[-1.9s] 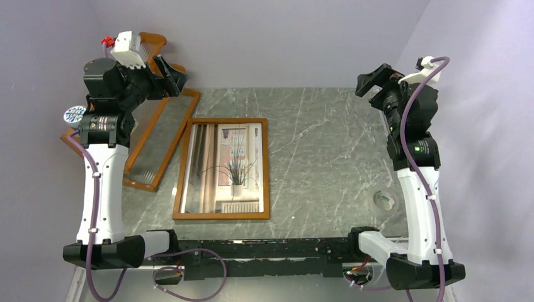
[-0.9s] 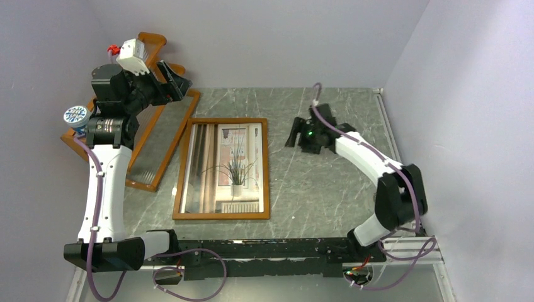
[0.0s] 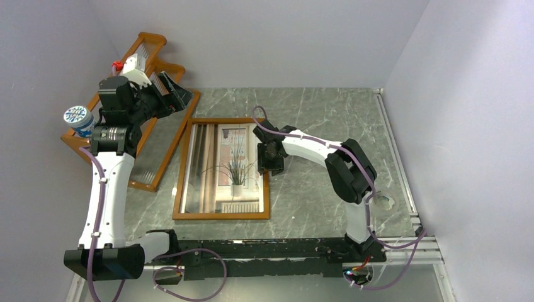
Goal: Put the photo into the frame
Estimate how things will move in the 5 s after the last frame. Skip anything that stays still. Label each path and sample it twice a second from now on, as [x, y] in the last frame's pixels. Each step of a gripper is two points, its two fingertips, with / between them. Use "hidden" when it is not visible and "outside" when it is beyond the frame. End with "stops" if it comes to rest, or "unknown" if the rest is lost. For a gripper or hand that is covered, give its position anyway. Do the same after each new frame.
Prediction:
wooden picture frame: [222, 168] [222, 168] [228, 166] [234, 168] [237, 165] [239, 166] [239, 168] [235, 168] [234, 162] [234, 155] [248, 133]
robot's left gripper: [172, 100]/[192, 93] [173, 102]/[193, 95] [185, 119]/[202, 110] [213, 132]/[226, 122] [255, 139]/[266, 130] [272, 147]/[284, 139] [279, 145]/[282, 142] [279, 145]/[282, 143] [273, 129]/[276, 126] [268, 115]/[272, 113] [270, 97]/[273, 95]
robot's right gripper: [262, 174]/[272, 174] [263, 176]/[269, 176] [268, 170]/[274, 170] [275, 171]/[280, 171] [277, 164]/[282, 164] [277, 166]/[283, 167] [278, 168]/[283, 169] [274, 156]/[292, 159] [273, 143]/[289, 148] [264, 135]/[271, 137] [260, 123]/[262, 125]

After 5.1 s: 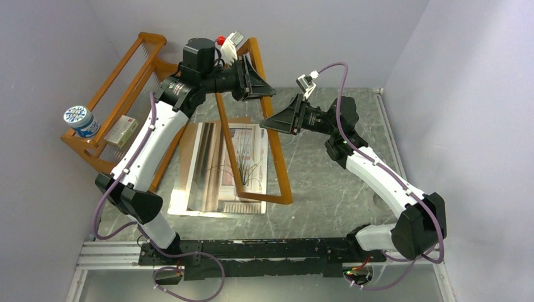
wooden picture frame: [252, 127] [261, 115] [259, 114] [263, 116] [270, 116] [312, 112] [330, 141] [319, 148] [318, 144] stops
robot's left gripper: [272, 93]/[274, 91] [271, 79]/[272, 77] [269, 77]/[269, 75] [272, 79]/[272, 77] [263, 88]/[270, 78] [233, 91]/[249, 84] [223, 110]/[242, 103] [218, 120]/[238, 113] [214, 129]/[233, 122] [198, 140]/[217, 132] [195, 165]/[214, 157]
robot's right gripper: [260, 122]/[261, 123] [265, 120]/[264, 120] [266, 118]/[266, 118] [263, 115]/[262, 116] [264, 115]/[264, 116] [294, 103]/[297, 104] [296, 131]/[299, 132] [281, 147]/[285, 148] [272, 144]/[283, 145] [264, 133]/[274, 135] [251, 146]/[260, 150]

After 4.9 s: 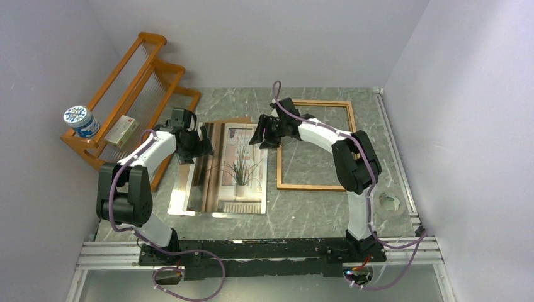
robot's left gripper: [194, 162]/[213, 154] [199, 172]/[215, 165] [205, 171]/[219, 164] [207, 189]/[218, 182] [206, 197]/[217, 191] [207, 204]/[218, 198] stops
robot's right gripper: [251, 143]/[260, 147] [254, 166]/[264, 170] [259, 189]/[270, 194] [251, 209]/[259, 215] [246, 210]/[252, 216] [246, 210]/[250, 215] [241, 210]/[246, 216] [234, 206]/[243, 214] [242, 210]/[245, 213] [237, 208]/[243, 214] [240, 207]/[240, 207]

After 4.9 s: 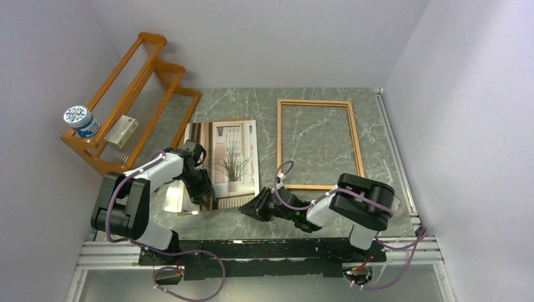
clear plastic sheet: [214, 167] [218, 163] [231, 149] [260, 135] [263, 126] [265, 119] [265, 113] [269, 112] [275, 117] [267, 104] [242, 95]
robot's left gripper: [207, 205]/[216, 200] [201, 186]/[217, 178] [197, 173]/[217, 164] [203, 162]/[222, 151] [223, 148]/[238, 135] [241, 139]/[247, 120] [252, 143]/[253, 121] [261, 135]/[259, 122] [255, 121]/[255, 121] [239, 86]/[239, 86] [229, 81]/[229, 81]
robot's right gripper: [239, 208]/[241, 210] [245, 203]/[245, 203] [265, 173]/[265, 173] [302, 152]/[302, 152] [313, 119]/[313, 119] [302, 95]/[302, 96] [295, 83]/[296, 83] [295, 88]/[295, 88] [300, 85]/[308, 99] [336, 107]/[344, 129] [310, 118]/[325, 132]

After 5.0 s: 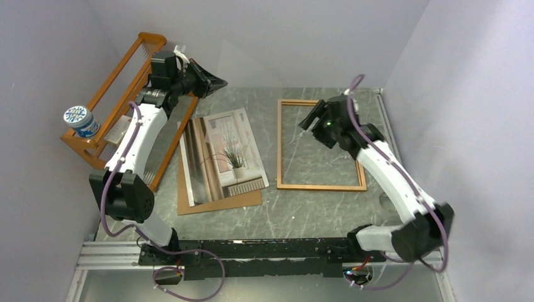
wooden picture frame: [318, 143] [318, 143] [313, 145] [306, 147] stops
clear plastic sheet: [242, 95] [220, 130] [215, 133] [214, 133] [219, 123] [241, 79] [255, 74] [257, 73] [255, 83] [274, 102] [291, 121]
robot's left gripper: [226, 82]/[226, 82] [212, 96]/[212, 96] [207, 98]/[207, 98] [206, 98]/[206, 98] [210, 85]/[210, 85] [224, 54]/[224, 54] [219, 40]/[219, 40] [217, 42]/[217, 42] [214, 57]/[214, 57] [205, 89]/[213, 73] [218, 136]/[229, 122]
robot's right gripper: [301, 124]/[317, 136] [277, 145]/[290, 150] [273, 153]/[277, 154] [260, 159]/[269, 160] [277, 117]/[295, 126] [289, 93]/[298, 105] [299, 89]/[295, 90] [301, 91]/[297, 92] [293, 93]/[292, 95] [291, 106]/[291, 106] [308, 122]/[308, 122]

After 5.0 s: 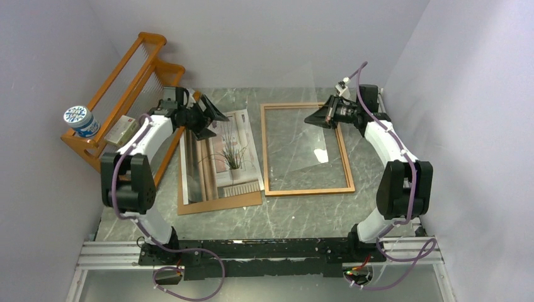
clear plastic sheet: [291, 122] [298, 131] stops
robot's left gripper: [216, 133]/[228, 119] [237, 136]/[249, 126] [246, 137]/[256, 128] [250, 139]/[259, 130] [252, 136]/[261, 128] [253, 138]/[261, 130] [253, 138]/[260, 132] [256, 139]/[263, 135] stops
robot's right gripper: [306, 120]/[306, 120] [318, 128]/[319, 128] stops

